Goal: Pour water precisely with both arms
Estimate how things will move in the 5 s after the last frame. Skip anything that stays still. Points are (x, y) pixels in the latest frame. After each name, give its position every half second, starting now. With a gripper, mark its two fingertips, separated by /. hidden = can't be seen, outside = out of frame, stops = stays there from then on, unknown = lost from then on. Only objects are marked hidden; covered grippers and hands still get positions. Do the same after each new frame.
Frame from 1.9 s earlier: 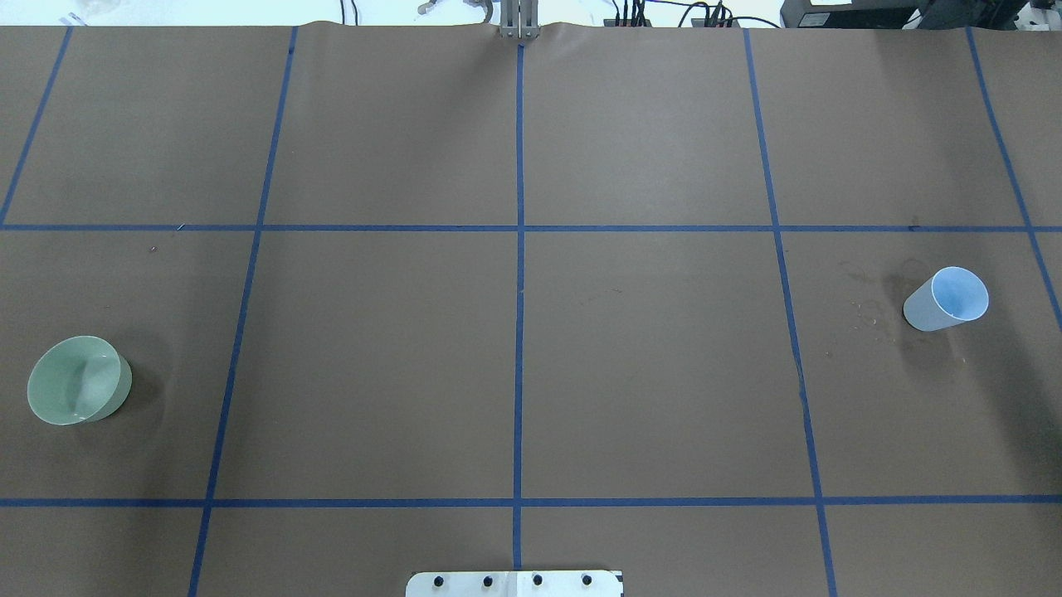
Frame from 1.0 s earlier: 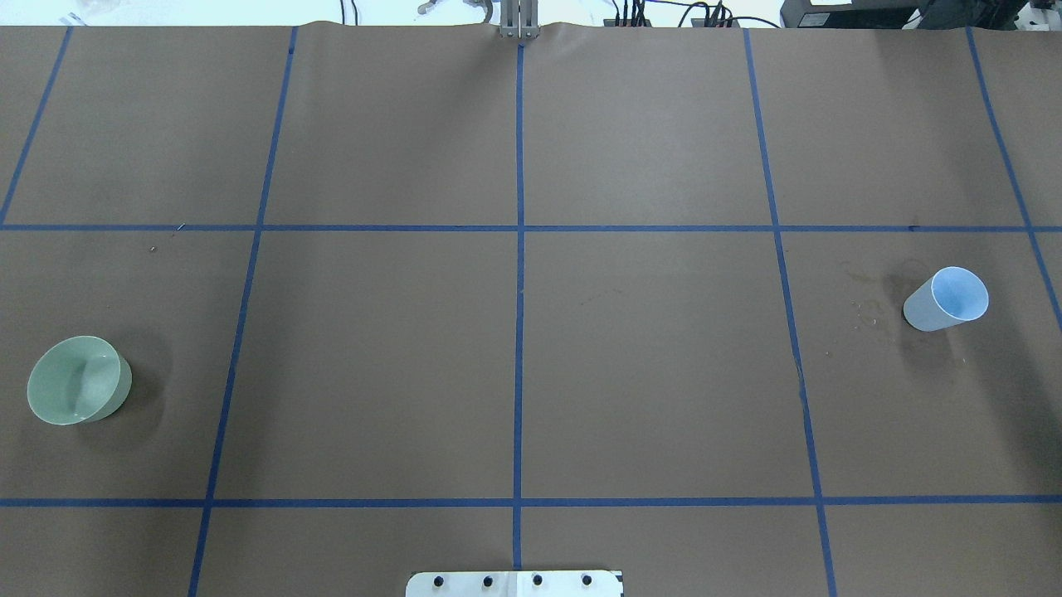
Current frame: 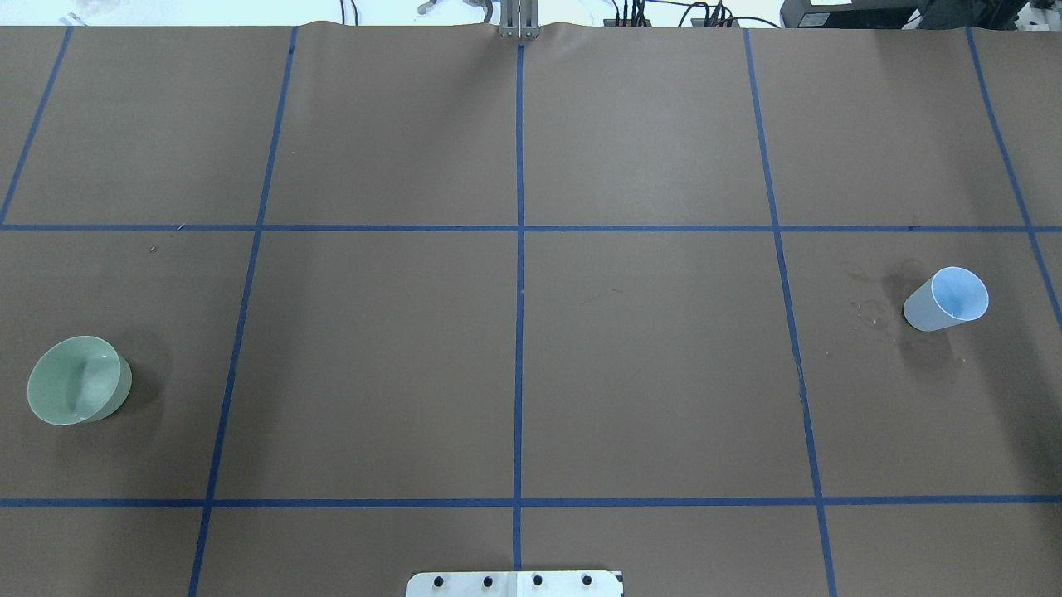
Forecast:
pale green bowl: (80, 380) (80, 380) (80, 380) (80, 380) (183, 328) (292, 274) (460, 274) (509, 289) (519, 300) stops
robot's left gripper: outside outside/(28, 345) (12, 346)/(67, 359) (37, 375)/(58, 379) (102, 357)/(103, 357) (264, 289)/(265, 289) (424, 286)/(425, 285) (474, 300)/(476, 300) (479, 309)/(481, 308) (484, 315)/(486, 314) (463, 301)/(508, 292)

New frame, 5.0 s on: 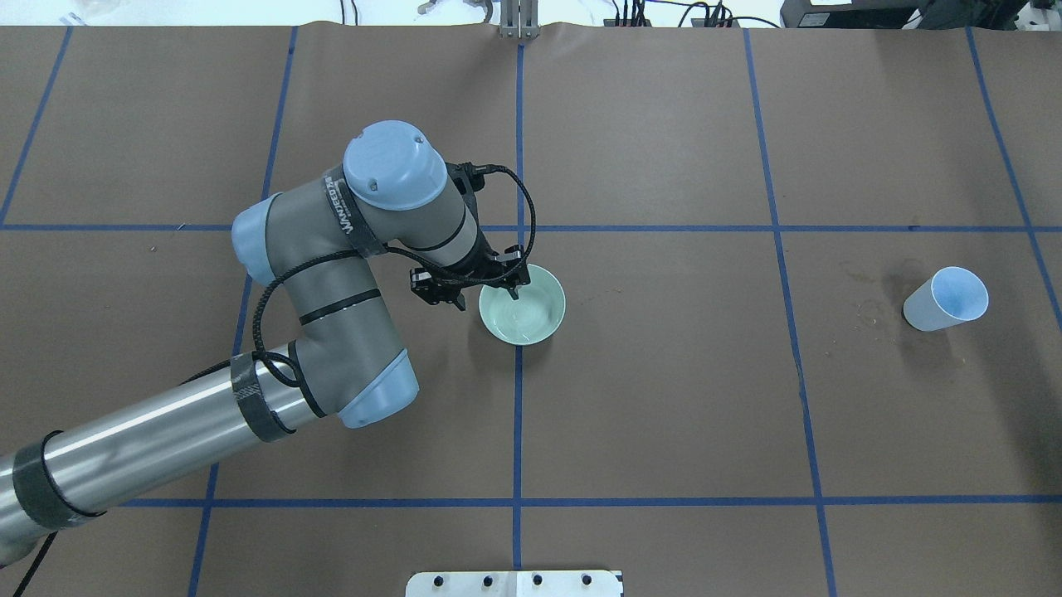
robot's left gripper: (464, 302)/(508, 293) (394, 290)/(457, 274) (368, 291)/(431, 275) stops
robot's right gripper: outside outside (1044, 281)/outside (995, 306)/(1033, 277) (1004, 332)/(1044, 297) (985, 343)/(1022, 310) (963, 334)/(1000, 302) (945, 323)/(983, 292) (929, 320)/(968, 288) (921, 315)/(960, 284) (921, 316)/(960, 284)

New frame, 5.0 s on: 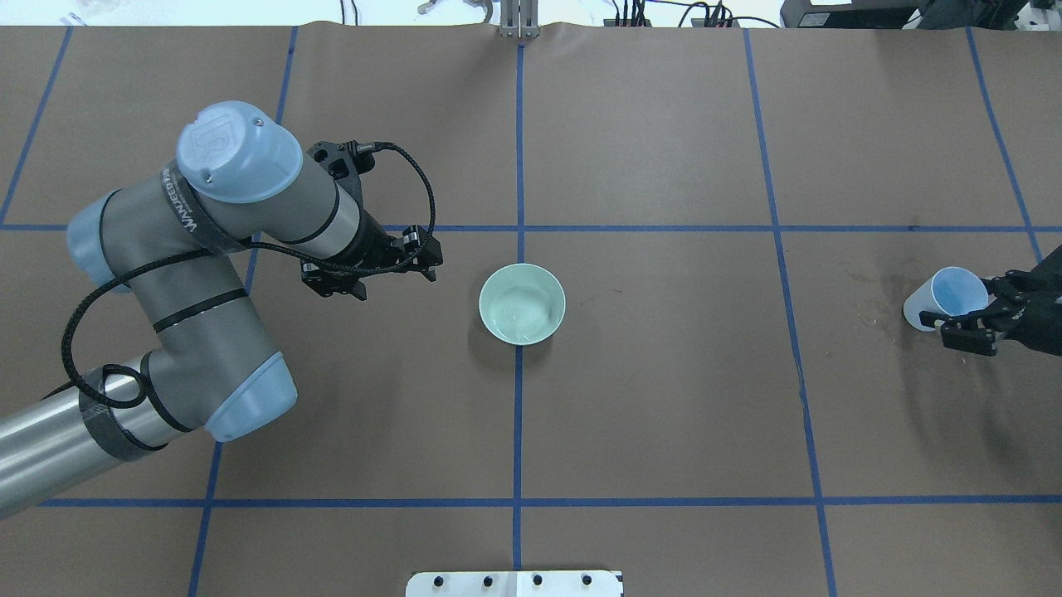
light blue cup: (948, 298) (948, 297) (936, 290) (857, 261) (720, 212) (624, 242) (593, 268) (575, 268) stops
robot's left gripper: (366, 290)/(428, 274) (366, 290)/(429, 274) (369, 289)/(432, 272) (361, 277)/(424, 259) (318, 259)/(381, 248) (259, 234)/(321, 235) (240, 228)/(302, 231) (232, 230)/(294, 232) (227, 231)/(289, 233) (218, 237)/(280, 239) (215, 239)/(276, 240)
robot's right gripper: (921, 316)/(960, 284) (923, 317)/(959, 287) (915, 309)/(946, 284) (840, 252)/(874, 230) (707, 228)/(747, 203) (606, 265)/(646, 235) (582, 289)/(615, 255) (560, 287)/(584, 249) (568, 288)/(579, 245) (570, 287)/(573, 243) (576, 281)/(574, 237)

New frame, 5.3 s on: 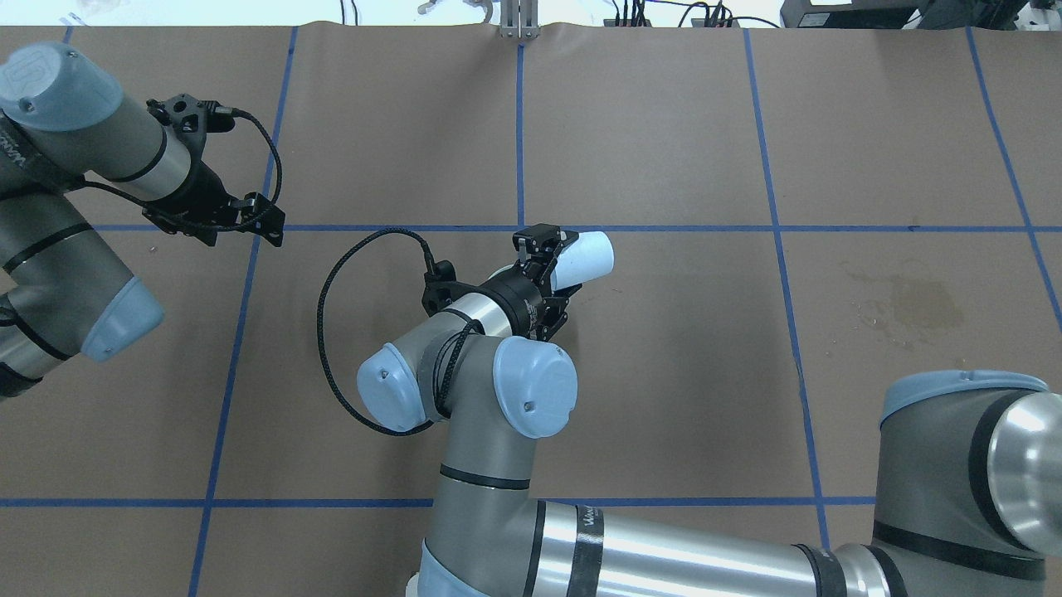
light blue cup: (574, 262) (577, 258) (579, 252) (581, 247) (652, 227) (748, 219) (890, 229) (952, 266) (968, 274) (974, 275) (964, 284)
robot's left gripper: (215, 238)/(276, 240) (214, 236)/(274, 237) (212, 234)/(273, 235) (209, 228)/(269, 229) (213, 225)/(274, 225) (219, 224)/(280, 224) (225, 223)/(287, 220) stops
robot's right gripper: (575, 279)/(573, 235) (580, 274)/(574, 229) (583, 272)/(575, 226) (576, 266)/(576, 221) (640, 251)/(663, 206) (729, 245)/(764, 209) (866, 253)/(905, 223) (928, 281)/(968, 263) (947, 287)/(985, 274) (951, 284)/(990, 273) (937, 293)/(976, 281)

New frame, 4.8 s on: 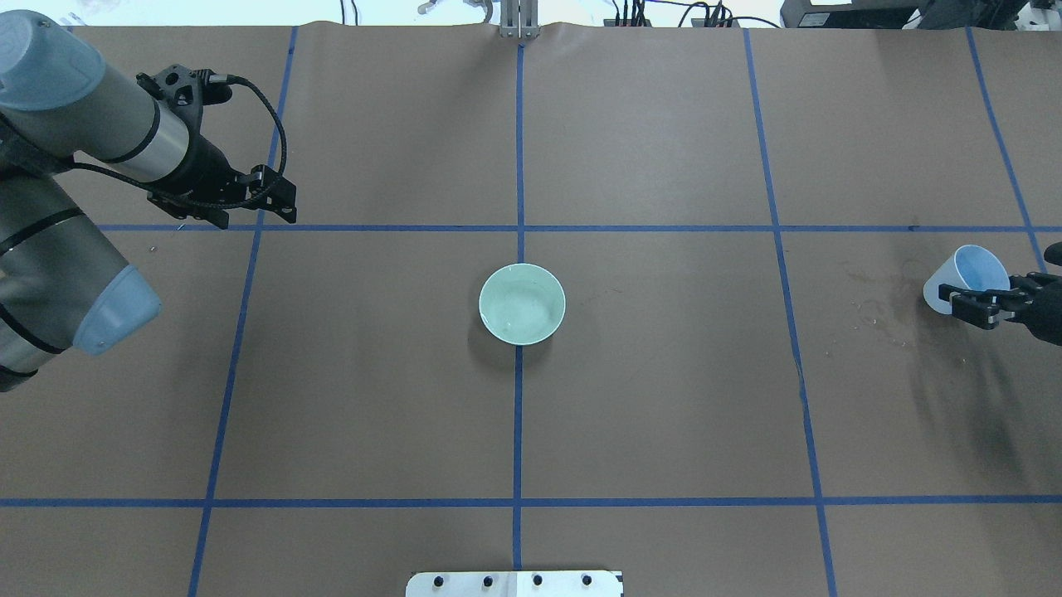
pale green bowl: (523, 303) (523, 303) (523, 303) (523, 303) (523, 303) (518, 301) (500, 294) (483, 286) (417, 286) (214, 308) (125, 315)
robot's left gripper: (228, 221)/(290, 216) (228, 220)/(290, 216) (229, 221)/(291, 216) (236, 225)/(298, 218) (289, 248)/(351, 237) (409, 298)/(470, 286) (448, 319)/(502, 310) (478, 311)/(481, 311) (379, 289)/(380, 288) (166, 300)/(167, 300) (81, 306)/(83, 306)
robot's right gripper: (943, 289)/(981, 278) (930, 301)/(972, 287) (929, 306)/(981, 288) (943, 309)/(994, 290) (990, 292)/(1041, 274) (1030, 249)/outside (1044, 233)/outside (1049, 229)/outside stops

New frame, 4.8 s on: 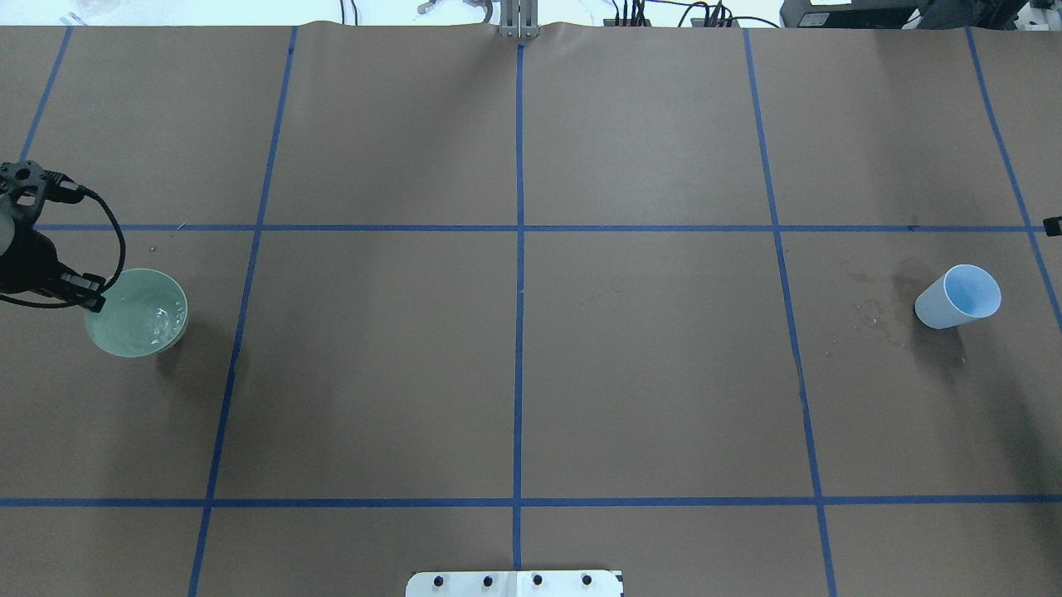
pale green bowl: (138, 313) (94, 318) (86, 321) stops
robot's left gripper: (94, 304)/(96, 304) (52, 308)/(53, 308) (31, 309)/(48, 312) outside/(21, 273) outside outside outside outside outside outside outside
robot's right gripper: (1051, 229)/outside (1055, 233)/outside (1058, 237)/outside outside outside outside outside outside outside stops

